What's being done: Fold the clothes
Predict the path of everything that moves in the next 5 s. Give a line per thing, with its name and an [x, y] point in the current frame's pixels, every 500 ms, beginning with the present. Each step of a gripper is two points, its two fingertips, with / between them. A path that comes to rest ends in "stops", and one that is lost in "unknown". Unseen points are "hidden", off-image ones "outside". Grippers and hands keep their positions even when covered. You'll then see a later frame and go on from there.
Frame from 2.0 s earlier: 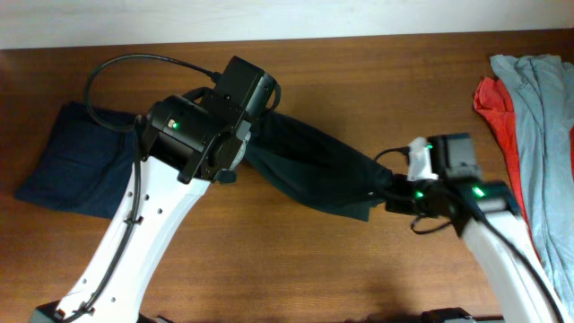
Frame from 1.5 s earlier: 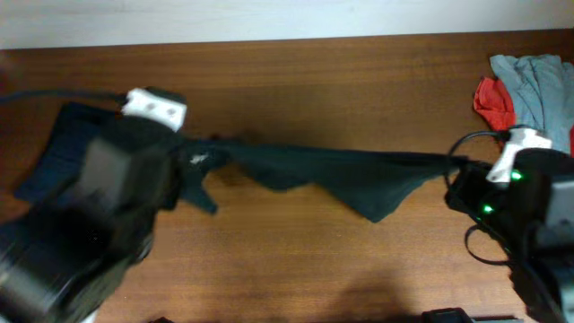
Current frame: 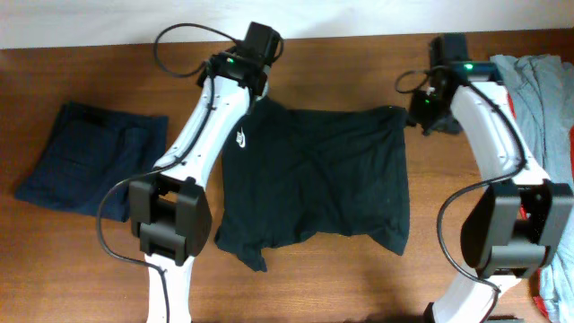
robot's left gripper: [205, 76]/[234, 94] [192, 114]/[221, 118] [218, 162]/[225, 164] [213, 167]/[213, 167] [189, 137]/[215, 140] [215, 188]/[228, 188] [192, 201]/[216, 203] [233, 253]/[249, 254] [215, 240]/[215, 240] [207, 239]/[207, 239] [206, 238]/[206, 238]
robot's right gripper: [415, 122]/[439, 127] [393, 165]/[414, 172] [395, 183]/[401, 186] [422, 188]/[426, 189] [419, 166]/[445, 176] [405, 198]/[430, 209] [411, 203]/[448, 213] [402, 227]/[438, 244] [402, 226]/[438, 243] [387, 263]/[412, 281] [384, 267]/[398, 284]

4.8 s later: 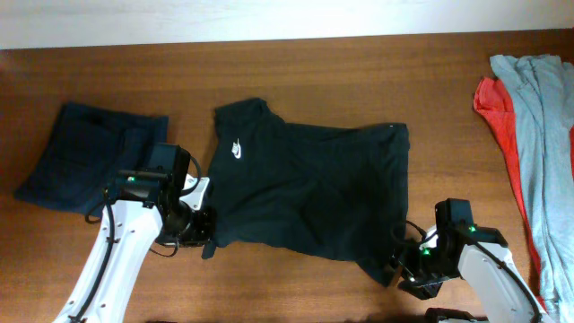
dark green T-shirt: [307, 188] [307, 188] [307, 188] [307, 191] [306, 192] [305, 192] [304, 193] [302, 197] stops
robot's left gripper: [206, 239]/[206, 239] [206, 238]/[206, 238] [206, 240]/[206, 240] [205, 244]/[205, 244] [206, 241]/[206, 241] [206, 241]/[206, 241] [197, 228]/[197, 228] [195, 237]/[195, 237] [203, 239]/[225, 239] [234, 284]/[254, 289] [235, 284]/[253, 288]
robot's right gripper: [381, 267]/[399, 285] [390, 267]/[396, 273] [420, 251]/[420, 251] [402, 256]/[420, 270] [391, 282]/[405, 293] [395, 275]/[396, 276] [430, 241]/[430, 241] [433, 241]/[434, 241] [432, 238]/[433, 238] stops

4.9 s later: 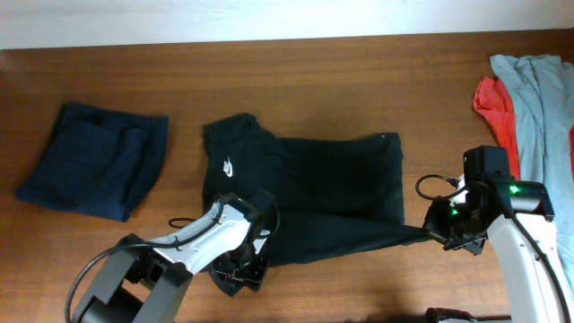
dark green T-shirt: [300, 200] [300, 202] [301, 196] [301, 179] [300, 181] [300, 181] [300, 181] [301, 182] [306, 185] [311, 188] [313, 189]
robot's left gripper: [234, 284]/[254, 289] [234, 288]/[234, 288] [232, 249]/[232, 249] [214, 194]/[214, 194] [199, 175]/[223, 180] [202, 228]/[229, 229] [208, 230]/[230, 231] [208, 230]/[208, 230] [194, 218]/[194, 218] [158, 218]/[169, 217] [165, 185]/[187, 183]
robot's right gripper: [432, 235]/[432, 235] [432, 234]/[432, 235] [429, 236]/[429, 236] [420, 187]/[421, 187] [403, 179]/[423, 189] [396, 209]/[422, 224] [390, 211]/[412, 225] [389, 217]/[408, 230] [400, 221]/[400, 221] [425, 220]/[426, 221] [425, 204]/[447, 215]

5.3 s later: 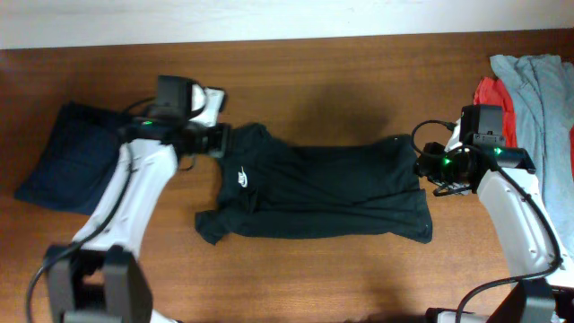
dark green T-shirt: [314, 189] [314, 189] [314, 189] [300, 174] [299, 174] [300, 178] [300, 183] [299, 190] [299, 191] [299, 191] [294, 189]
robot's left gripper: [216, 134]/[236, 138] [232, 134]/[250, 141] [234, 139]/[234, 139] [222, 111]/[222, 111] [222, 110]/[222, 111] [221, 111]/[221, 111] [202, 148]/[202, 148] [183, 161]/[183, 161] [179, 154]/[195, 160] [205, 150]/[224, 155] [211, 166]/[211, 166]
robot's right gripper: [415, 164]/[436, 175] [410, 169]/[431, 179] [410, 167]/[431, 178] [408, 140]/[428, 149] [389, 132]/[403, 139] [397, 133]/[397, 133] [410, 160]/[410, 161] [425, 190]/[425, 190] [413, 183]/[443, 198] [404, 186]/[433, 201] [403, 187]/[432, 201]

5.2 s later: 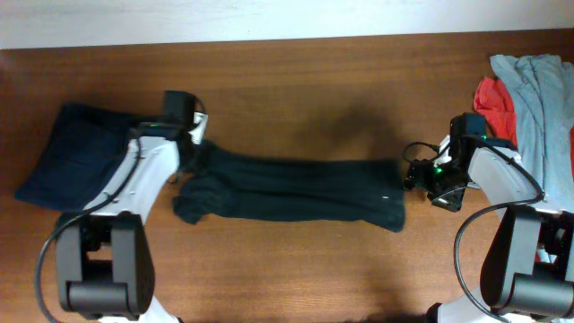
dark green T-shirt: [291, 188] [270, 185] [269, 185] [302, 189] [324, 183] [305, 184] [302, 183] [301, 182] [303, 182] [271, 173] [272, 174]
robot's left gripper: [187, 160]/[187, 160] [162, 159]/[182, 158] [169, 157]/[189, 156] [153, 128]/[176, 127] [152, 128]/[175, 127] [153, 130]/[176, 129] [150, 131]/[180, 130] [199, 156]/[223, 153] [258, 179]/[270, 178] [236, 166]/[236, 166] [269, 152]/[271, 152]
robot's right gripper: [403, 188]/[432, 202] [388, 180]/[415, 192] [362, 188]/[374, 191] [405, 192]/[406, 192] [406, 168]/[406, 168] [339, 164]/[339, 164] [310, 164]/[338, 166] [354, 161]/[380, 170] [356, 163]/[382, 172] [357, 165]/[381, 172] [350, 176]/[373, 181]

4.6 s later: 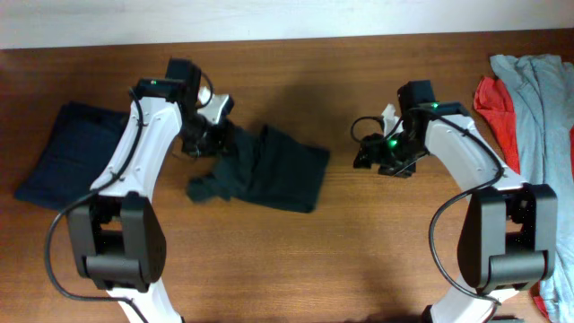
dark green T-shirt: [263, 170] [274, 175] [282, 182] [282, 182] [283, 182] [283, 181] [285, 182] [296, 185] [304, 187] stops
robot's left gripper: [232, 154]/[232, 154] [276, 153]/[283, 155] [269, 153]/[286, 159] [271, 151]/[271, 151] [322, 175]/[322, 175] [258, 134]/[258, 134] [232, 129]/[232, 129] [230, 135]/[230, 135] [270, 144]/[274, 146] [284, 170]/[288, 171] [284, 169]/[289, 171]
robot's right gripper: [355, 165]/[378, 171] [350, 176]/[373, 181] [346, 178]/[369, 182] [338, 172]/[361, 176] [341, 171]/[364, 175] [327, 154]/[329, 155] [278, 169]/[282, 168] [334, 181]/[335, 181] [310, 188]/[322, 186] [280, 191]/[281, 191] [340, 209]/[340, 209]

